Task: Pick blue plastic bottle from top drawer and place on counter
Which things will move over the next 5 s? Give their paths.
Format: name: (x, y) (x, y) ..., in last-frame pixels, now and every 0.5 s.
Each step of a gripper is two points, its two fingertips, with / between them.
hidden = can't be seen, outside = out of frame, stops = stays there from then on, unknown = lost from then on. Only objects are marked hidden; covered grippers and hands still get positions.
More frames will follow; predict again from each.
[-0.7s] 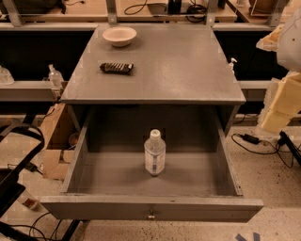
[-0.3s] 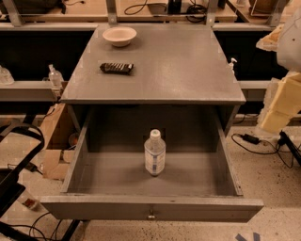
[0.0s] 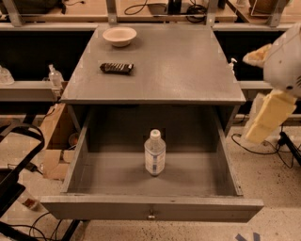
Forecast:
clear plastic bottle with blue and white label: (155, 153) (155, 153) (155, 153) (155, 153) (155, 153) (155, 153) (155, 153) (154, 151) (155, 147) (162, 138) (181, 105)
robot gripper with yellow fingers: (244, 59)/(246, 145) (231, 73)/(227, 153) (225, 81)/(216, 158) (217, 85)/(207, 159) (196, 94)/(186, 158) (177, 106)/(167, 160) (165, 119)/(156, 164) (156, 132)/(148, 163) (156, 134)/(149, 157) (163, 127)/(155, 148) (182, 92)/(173, 115)

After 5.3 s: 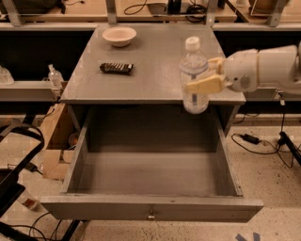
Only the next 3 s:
clear plastic bottle with blue and white label: (194, 78) (193, 49) (192, 21) (189, 36) (185, 50) stops
robot gripper with yellow fingers: (196, 64)/(186, 88) (192, 39)/(183, 56) (189, 13)/(181, 24) (185, 30)/(178, 39) (182, 46)/(174, 54) stops

